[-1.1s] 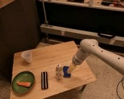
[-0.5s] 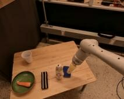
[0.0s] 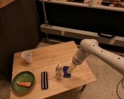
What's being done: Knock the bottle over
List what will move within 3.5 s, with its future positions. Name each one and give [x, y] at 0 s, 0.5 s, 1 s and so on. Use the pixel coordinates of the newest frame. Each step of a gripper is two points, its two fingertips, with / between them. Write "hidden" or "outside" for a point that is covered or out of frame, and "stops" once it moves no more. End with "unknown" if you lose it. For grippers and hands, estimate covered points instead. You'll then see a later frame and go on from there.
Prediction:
small white bottle: [59, 72] [59, 72] [59, 72] [59, 72] [59, 72] [59, 71] [59, 70] [60, 69]
robot's right gripper: [72, 65]/[69, 73] [72, 65]/[69, 73] [72, 65]/[69, 73] [69, 71]/[67, 78] [61, 82]/[61, 83] [55, 74]/[55, 75] [56, 66]/[56, 67] [60, 64]/[60, 66]

